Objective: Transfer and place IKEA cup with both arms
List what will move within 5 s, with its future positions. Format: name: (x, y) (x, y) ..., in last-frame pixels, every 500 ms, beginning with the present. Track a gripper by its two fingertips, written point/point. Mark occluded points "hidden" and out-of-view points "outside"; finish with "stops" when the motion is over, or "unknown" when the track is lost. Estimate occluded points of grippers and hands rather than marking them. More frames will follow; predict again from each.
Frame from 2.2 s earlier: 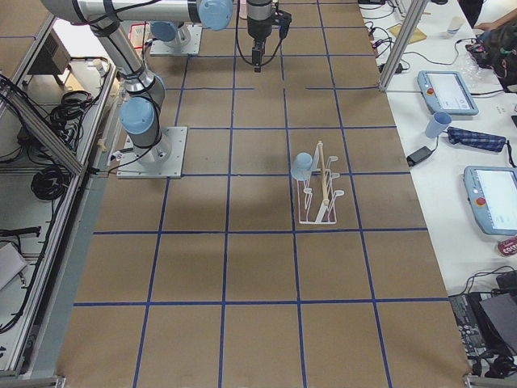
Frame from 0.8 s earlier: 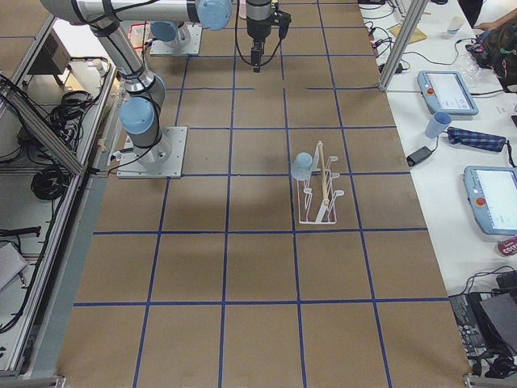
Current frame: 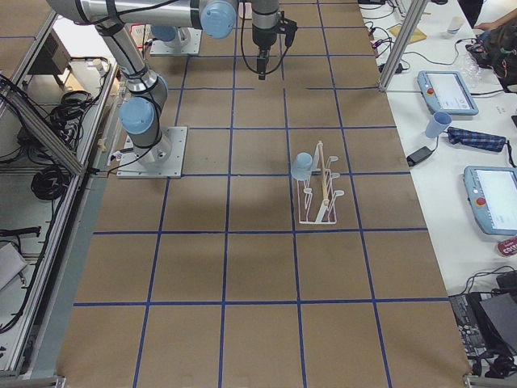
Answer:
light blue cup: (301, 167) (301, 167) (301, 167) (301, 167) (301, 167) (301, 167) (301, 166) (301, 165) (301, 164) (297, 151) (293, 134)
robot's right gripper: (267, 63)/(263, 80) (275, 91)/(274, 110) (286, 117)/(291, 137) (294, 135)/(300, 155) (299, 146)/(305, 165) (300, 150)/(305, 169) (300, 152)/(304, 170) (300, 153)/(304, 169) (300, 154)/(304, 168) (301, 153)/(304, 167) (293, 140)/(297, 153)

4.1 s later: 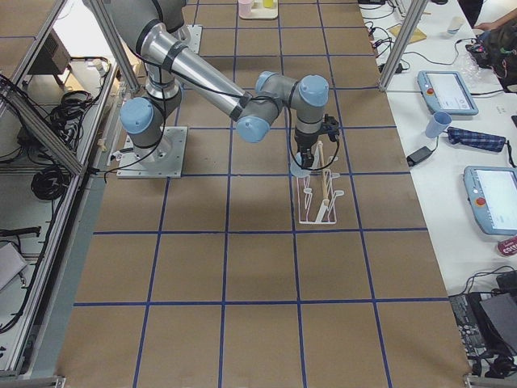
light blue cup: (301, 164) (296, 147) (292, 129) (288, 103) (284, 52) (282, 17) hidden hidden hidden hidden hidden
robot's right gripper: (301, 154)/(304, 168) (299, 151)/(303, 165) (291, 135)/(295, 149) (285, 94)/(289, 109) (281, 39)/(285, 57) (281, 11)/(280, 29) outside/(276, 11) outside/(273, 4) outside outside outside

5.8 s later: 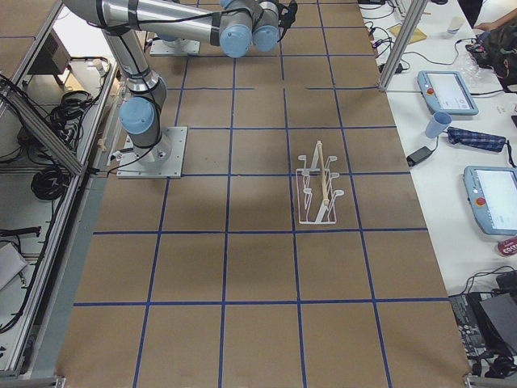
robot's left gripper: outside outside outside outside outside outside outside (271, 2)/(271, 3) (267, 6)/(267, 6) (267, 4)/(267, 7) outside
robot's right gripper: outside outside outside/(269, 1) (281, 12)/(271, 37) (278, 39)/(267, 62) (268, 56)/(260, 73) (265, 53)/(257, 68) (262, 58)/(255, 73) stops

